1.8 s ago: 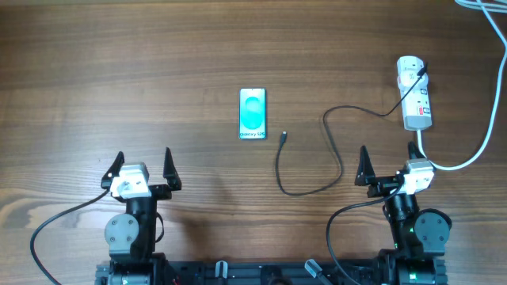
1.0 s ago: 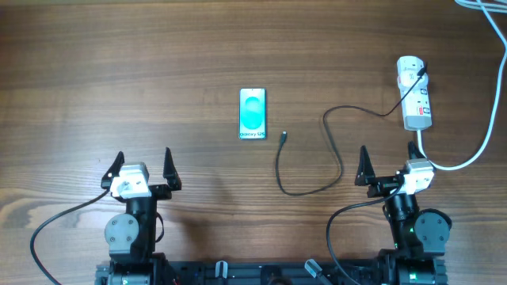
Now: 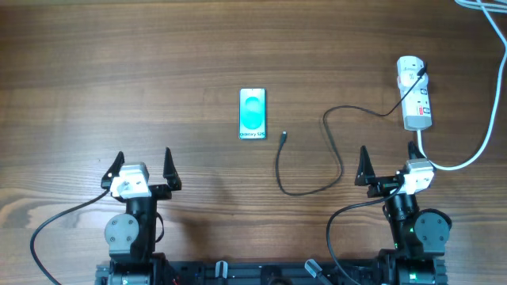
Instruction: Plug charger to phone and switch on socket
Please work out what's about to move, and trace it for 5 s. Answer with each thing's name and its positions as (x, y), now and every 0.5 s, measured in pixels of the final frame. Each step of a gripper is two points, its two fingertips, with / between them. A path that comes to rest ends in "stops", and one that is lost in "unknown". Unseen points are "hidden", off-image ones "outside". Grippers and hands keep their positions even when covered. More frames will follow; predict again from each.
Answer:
blue Galaxy phone: (253, 114) (253, 114) (253, 114) (253, 114) (253, 114) (253, 114) (253, 114) (253, 114) (254, 114) (257, 109) (269, 82)
robot's left gripper: (123, 153)/(167, 150) (125, 152)/(168, 149) (134, 134)/(184, 151) (171, 85)/(205, 93) (205, 78)/(247, 73) (241, 99)/(278, 98) (237, 113)/(273, 111) (237, 118)/(272, 116) (243, 117)/(267, 116) (240, 119)/(264, 118) (263, 90)/(282, 80)

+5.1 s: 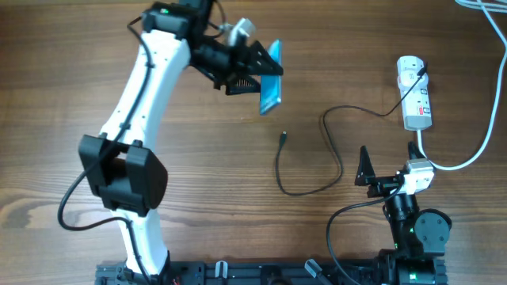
blue Galaxy phone: (271, 77) (262, 68) (254, 59) (253, 59) (253, 59) (253, 59) (253, 57) (252, 54) (250, 51) stops
robot's left gripper: (264, 86)/(279, 71) (253, 70)/(254, 40) (253, 72)/(255, 39) (253, 72)/(255, 39) (253, 72)/(255, 39) (253, 72)/(254, 38) (253, 72)/(255, 38) (251, 72)/(256, 41) (250, 67)/(255, 36) stops
robot's right gripper: (364, 147)/(408, 142) (364, 147)/(408, 142) (364, 147)/(408, 142) (368, 144)/(414, 140) (357, 149)/(399, 131) (325, 101)/(339, 81) (304, 97)/(345, 95) (262, 94)/(308, 84) (228, 70)/(274, 59) (232, 61)/(278, 52) (237, 50)/(267, 49)

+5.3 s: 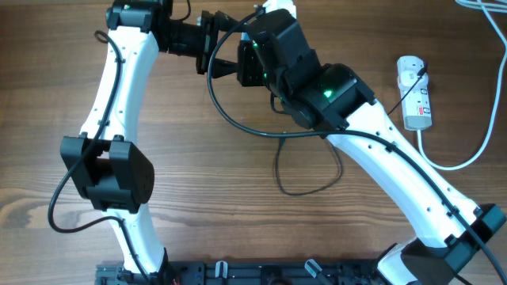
blue Galaxy phone: (250, 49) (250, 49) (250, 49) (250, 49) (250, 48) (257, 49) (262, 49) (262, 48) (261, 46) (260, 44) (229, 43)
robot's left gripper: (249, 64)/(255, 34) (249, 64)/(255, 33) (249, 64)/(255, 33) (249, 64)/(254, 33) (248, 68)/(255, 20) (250, 58)/(253, 32) (250, 50)/(252, 36) (250, 51)/(252, 36) (253, 52)/(256, 38) (254, 44)/(254, 44) (215, 41)/(216, 41)
robot's right gripper: (242, 49)/(265, 48) (247, 51)/(262, 51) (250, 50)/(258, 50) (254, 49)/(256, 49) (256, 46)/(257, 47) (261, 43)/(262, 45) (263, 47)/(263, 49) (263, 47)/(263, 49) (263, 47)/(263, 49) (263, 25)/(268, 65) (325, 47)/(368, 71)

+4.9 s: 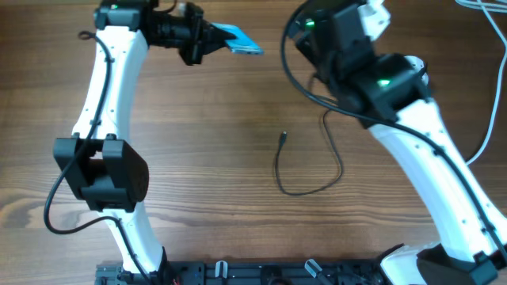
blue Galaxy phone: (237, 40) (208, 52) (179, 64) (177, 65) (177, 65) (177, 65) (177, 65) (179, 61) (199, 52) (232, 42) (261, 34)
black charger cable: (330, 139) (330, 139) (330, 139) (330, 139) (330, 139) (330, 139) (330, 139) (331, 139) (330, 136) (328, 131) (325, 125)
robot's left gripper: (233, 39)/(233, 39) (185, 57)/(185, 57) (174, 60)/(175, 60) (174, 62)/(175, 61) (174, 62)/(175, 61) (174, 62)/(174, 62) (174, 62)/(174, 62) (174, 62)/(174, 62) (206, 34)/(206, 34) (253, 38)/(254, 38) (259, 39)/(259, 39)
robot's right gripper: (306, 19)/(341, 52) (297, 108)/(338, 116) (278, 147)/(312, 149) (277, 147)/(294, 148) (276, 143)/(291, 145) (278, 146)/(285, 147) (279, 145)/(284, 146) (280, 145)/(281, 145) (259, 141)/(259, 141) (258, 116)/(259, 116) (263, 102)/(263, 102)

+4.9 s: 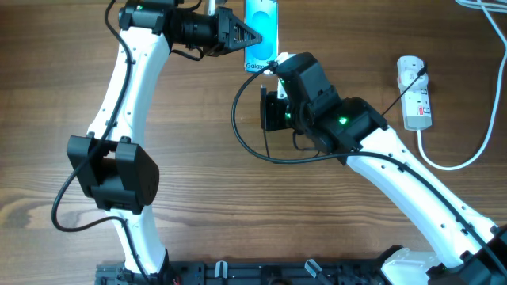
blue Galaxy phone: (261, 34) (261, 36) (265, 39) (265, 40) (265, 40) (264, 40) (263, 39) (260, 37) (260, 39) (265, 43) (266, 41)
robot's left gripper: (259, 39)/(259, 39) (259, 40)/(259, 40) (263, 42)/(263, 42) (263, 43)/(263, 43) (263, 43)/(263, 43) (263, 44)/(263, 44) (261, 44)/(261, 44) (259, 42)/(259, 42) (259, 42)/(259, 42) (265, 49)/(265, 49) (263, 45)/(263, 45)
robot's right gripper: (264, 103)/(264, 103) (264, 96)/(265, 96) (262, 98)/(262, 97) (262, 98)/(263, 97) (263, 97)/(263, 97) (263, 96)/(264, 96) (260, 94)/(260, 94) (259, 91)/(259, 91) (257, 90)/(260, 90) (260, 70)/(271, 68) (269, 98)/(287, 98)

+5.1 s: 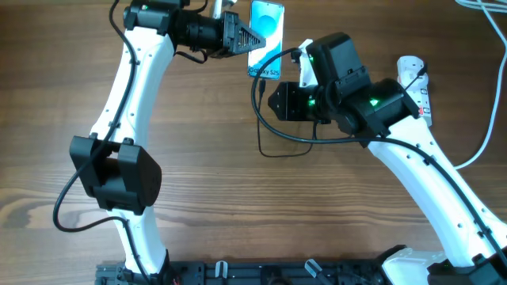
blue Galaxy phone: (266, 40) (268, 40) (267, 40) (266, 40) (265, 40) (264, 41) (262, 52) (257, 77) (258, 97) (256, 99) (253, 101)
black charger cable: (321, 121) (322, 121) (322, 122) (322, 122) (323, 122) (323, 123) (321, 126) (318, 131) (320, 135) stops
robot's left gripper: (264, 43)/(264, 43) (265, 43)/(265, 43) (265, 45)/(265, 45) (264, 44)/(264, 44) (264, 45)/(264, 45) (263, 46)/(263, 46) (252, 52)/(252, 52) (257, 80)/(257, 80) (259, 98)/(260, 98) (257, 102)/(260, 101) (249, 106)/(258, 104)
robot's right gripper: (271, 101)/(285, 101) (258, 103)/(267, 103) (260, 97)/(264, 97) (261, 96)/(262, 96) (262, 97)/(262, 97) (259, 92)/(267, 92) (259, 103)/(296, 101) (270, 98)/(313, 96) (272, 97)/(314, 95) (272, 97)/(314, 95) (279, 105)/(322, 103)

